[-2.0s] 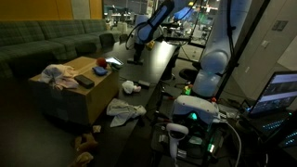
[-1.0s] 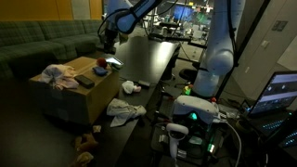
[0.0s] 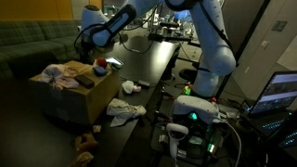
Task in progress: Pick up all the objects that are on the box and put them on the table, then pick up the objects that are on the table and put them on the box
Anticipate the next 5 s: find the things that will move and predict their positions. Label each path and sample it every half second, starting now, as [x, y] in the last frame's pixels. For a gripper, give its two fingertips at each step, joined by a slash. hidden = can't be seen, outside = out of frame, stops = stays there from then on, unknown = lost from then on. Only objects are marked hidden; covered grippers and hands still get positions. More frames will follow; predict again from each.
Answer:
gripper: [87, 59]/[84, 63] [85, 59]/[81, 63] [88, 55]/[81, 61] [90, 49]/[83, 55] [99, 49]/[91, 54] [103, 59]/[95, 64] [104, 65]/[94, 69] [106, 69]/[96, 72] [107, 71]/[97, 75] [106, 71]/[96, 75] [103, 71]/[97, 73]

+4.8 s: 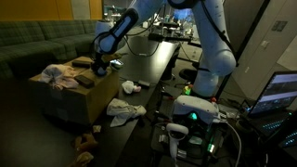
blue sponge: [99, 71] [98, 70] [104, 69] [117, 71] [127, 79] [131, 90] [132, 94] [132, 101] stops
gripper: [104, 72]/[97, 74] [102, 71]/[98, 72] [105, 70]/[104, 71] [121, 69]/[119, 70] [134, 80]/[133, 81] [135, 90]/[134, 92] [136, 93]/[133, 96] [136, 91]/[131, 96] [134, 99]/[130, 105] [132, 106]/[128, 113] [130, 108]/[126, 115]

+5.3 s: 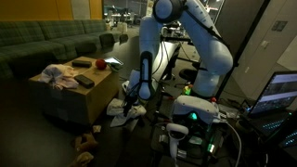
white cloth: [124, 112] [124, 112] [124, 112] [125, 112] [126, 111] [128, 109] [128, 101] [121, 87] [111, 69] [106, 59] [102, 59]
gripper: [129, 109]/[125, 116] [130, 109]/[126, 117] [131, 109]/[127, 117] [129, 111]/[127, 116] [130, 114]/[130, 115] [132, 106]/[131, 107] [131, 95]/[131, 96] [123, 82]/[122, 83] [114, 63]/[113, 63] [109, 50]/[108, 50] [101, 50]/[100, 50]

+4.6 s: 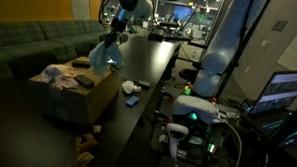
white cloth: [105, 58] [101, 60] [96, 62] [92, 64] [91, 66] stops
gripper: [108, 49]/[107, 50] [100, 51]/[99, 51] [96, 54]/[95, 54] [95, 57]/[94, 57] [96, 55]/[91, 57] [94, 45]/[86, 48] [94, 50]/[86, 54] [97, 64]/[89, 70] [97, 75]/[90, 82] [95, 78]/[87, 85] [91, 76]/[82, 82]

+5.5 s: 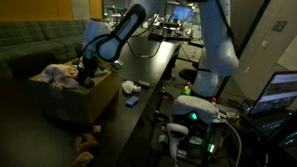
black eraser: [84, 81] [85, 81] [85, 82] [90, 81] [100, 80] [116, 86] [126, 95] [126, 102] [124, 111] [123, 117] [123, 117]
gripper: [91, 78]/[82, 85] [93, 79]/[84, 86] [91, 82]/[86, 86] [93, 81]/[88, 85] [105, 79]/[102, 83] [123, 85]/[121, 89] [131, 91]/[131, 96] [130, 98]/[130, 104] [129, 108]/[128, 114] [128, 110]/[126, 117] [126, 106]/[123, 115]

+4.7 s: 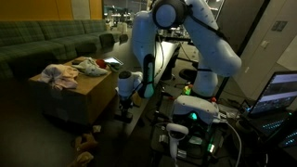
gripper: [127, 109]/[125, 117] [126, 105]/[122, 115] [122, 105]/[118, 114] [116, 112]/[113, 123] [111, 116]/[106, 126] [109, 117]/[100, 126] [108, 122]/[99, 130] [106, 123]/[97, 132] [105, 125]/[96, 135] [102, 124]/[94, 135] [100, 124]/[92, 134]

